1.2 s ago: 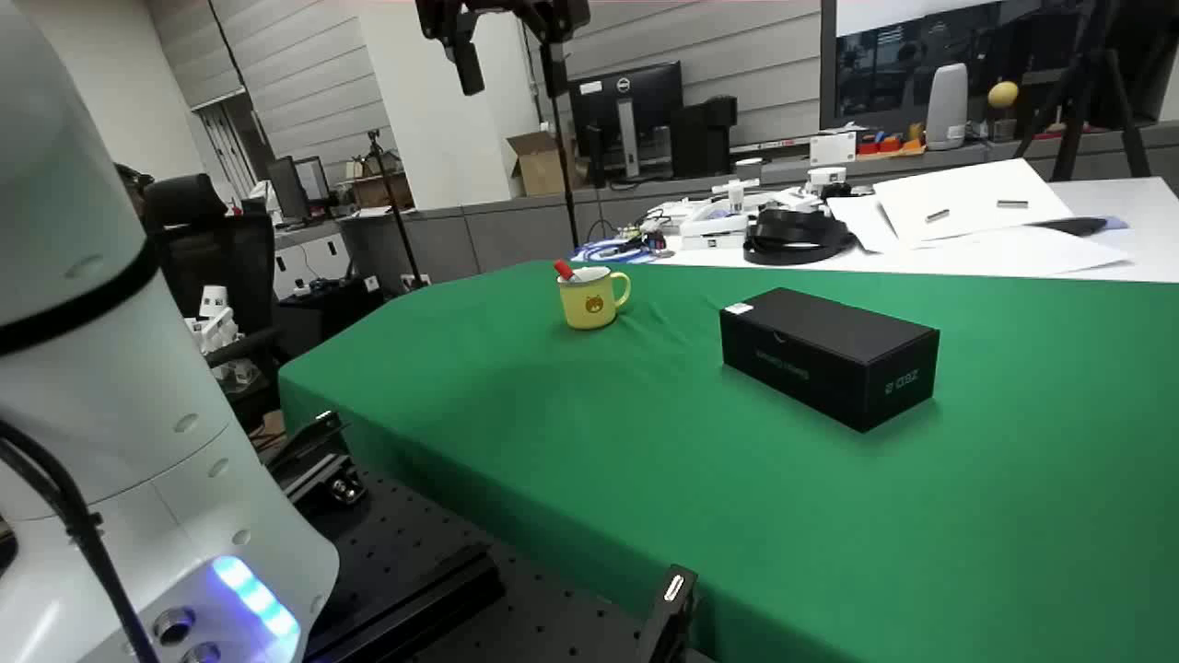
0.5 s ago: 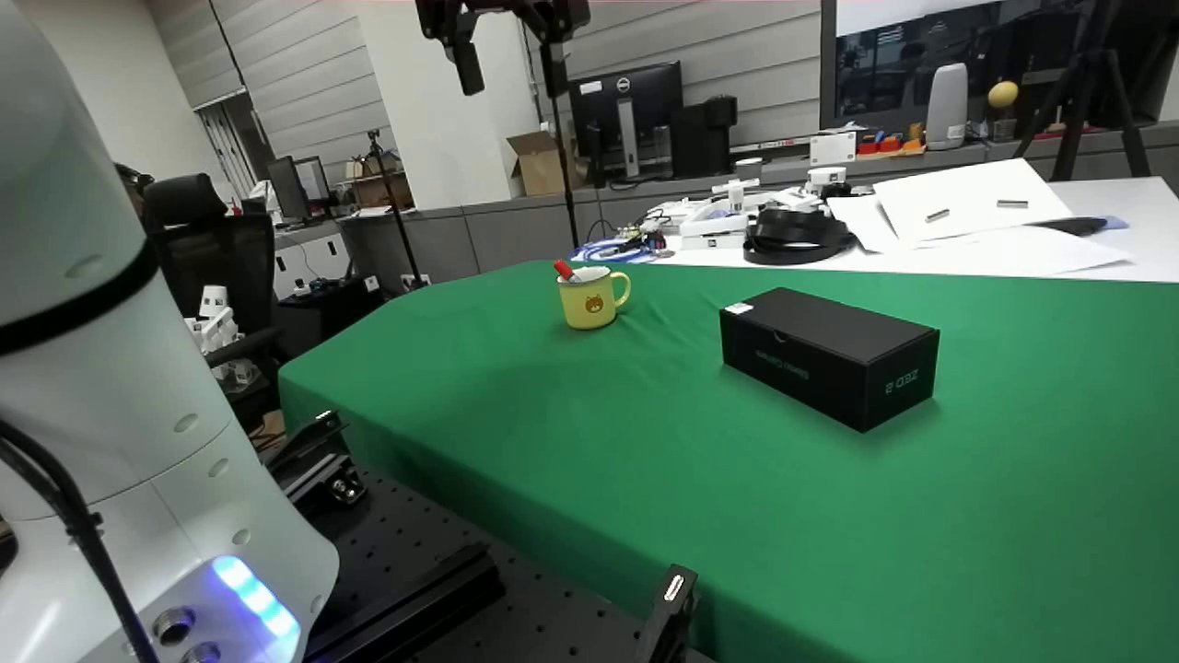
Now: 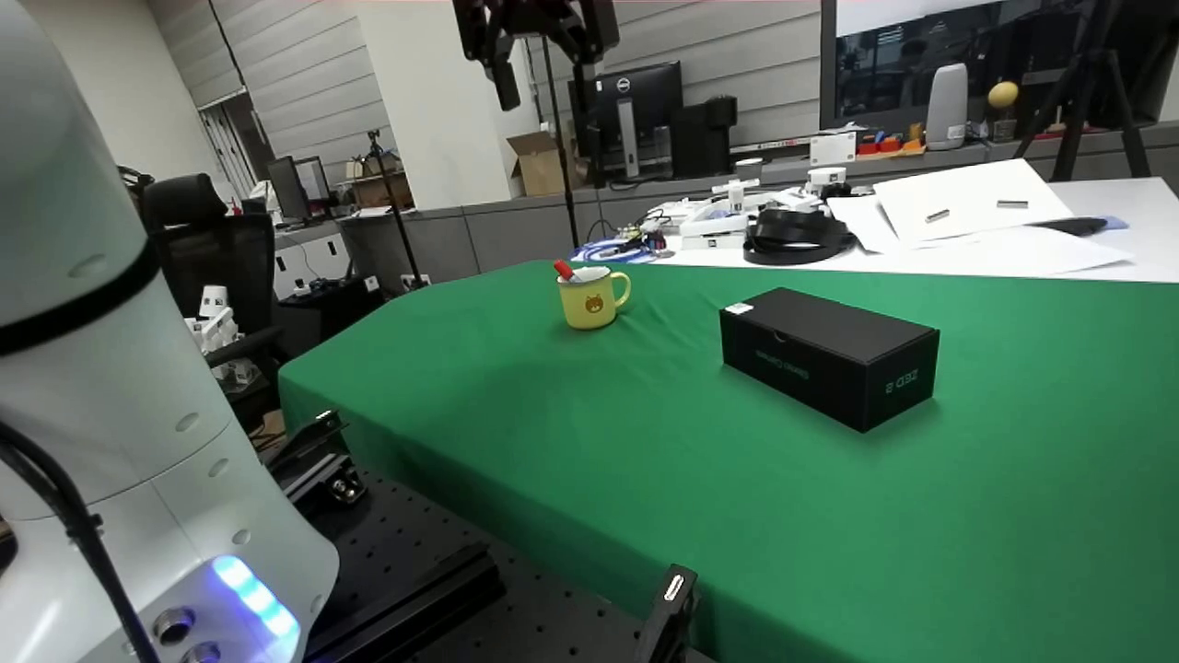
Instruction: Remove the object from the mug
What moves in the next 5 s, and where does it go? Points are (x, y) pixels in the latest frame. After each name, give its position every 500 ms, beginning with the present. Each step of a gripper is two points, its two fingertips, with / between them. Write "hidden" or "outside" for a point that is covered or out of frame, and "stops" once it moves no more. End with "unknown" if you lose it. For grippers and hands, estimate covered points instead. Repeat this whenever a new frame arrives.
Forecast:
gripper: (590, 108)/(518, 107) (630, 152)/(583, 141) (650, 182)/(624, 161) (609, 214)/(598, 190) (589, 238)/(590, 212) (582, 251)/(590, 226) (565, 256)/(582, 234) (552, 265)/(573, 246) (553, 271)/(577, 252) (549, 275)/(569, 261) (554, 273)/(561, 268)

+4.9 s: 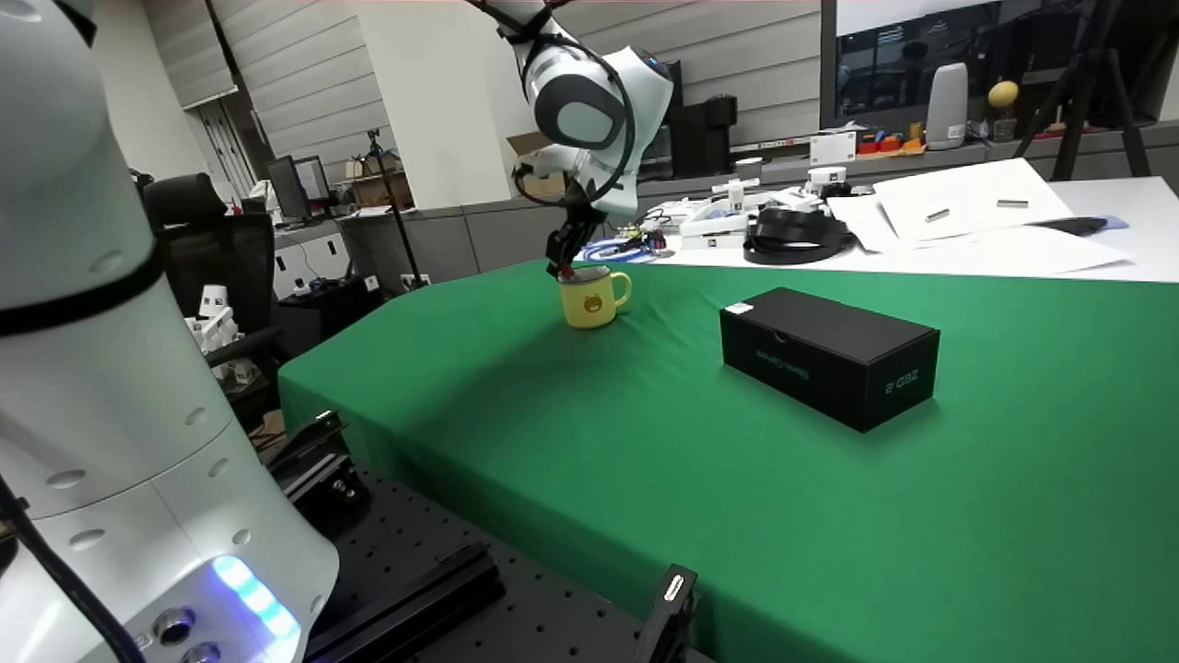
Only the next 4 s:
gray marker with red cap: (582, 291) (580, 261) (578, 232) (598, 206) (661, 188) (706, 207) (733, 223) (735, 275) (734, 287)
gripper: (553, 274)/(564, 267) (554, 270)/(560, 266) (539, 229)/(544, 224) (560, 196)/(561, 191) (628, 196)/(624, 191) (684, 223)/(677, 220) (710, 240)/(702, 237) (715, 288)/(708, 286) (727, 275)/(704, 268)

